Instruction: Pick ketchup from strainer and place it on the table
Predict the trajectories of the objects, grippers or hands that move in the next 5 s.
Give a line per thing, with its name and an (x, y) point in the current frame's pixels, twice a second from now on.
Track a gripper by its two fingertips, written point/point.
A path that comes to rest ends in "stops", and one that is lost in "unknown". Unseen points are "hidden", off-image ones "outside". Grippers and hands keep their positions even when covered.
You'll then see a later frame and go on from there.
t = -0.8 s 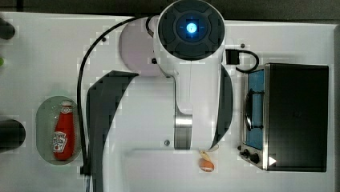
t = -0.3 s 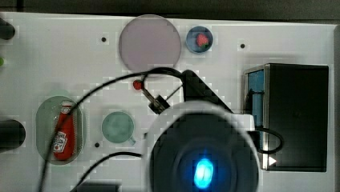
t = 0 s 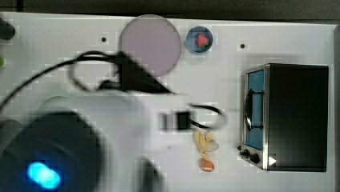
red ketchup bottle: hidden hidden (64, 133) (64, 133) (67, 133) (68, 133) (64, 133) (46, 140) (40, 130) (84, 101) (143, 85)
gripper: (157, 122)/(124, 94) (87, 120)/(56, 109) (53, 133)/(22, 130) (64, 133)/(37, 133) (76, 132)/(52, 132) (75, 134)/(52, 134) (71, 134)/(55, 133) (47, 145)/(29, 141) (38, 135)/(17, 133) (79, 100)/(59, 95) (155, 87)/(135, 81)

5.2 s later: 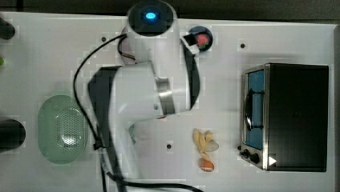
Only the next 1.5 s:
red ketchup bottle: (166, 84) hidden hidden (179, 102)
gripper: (170, 87)/(151, 81) (184, 95)/(167, 91) (185, 112)/(168, 107) (192, 110)/(170, 103)

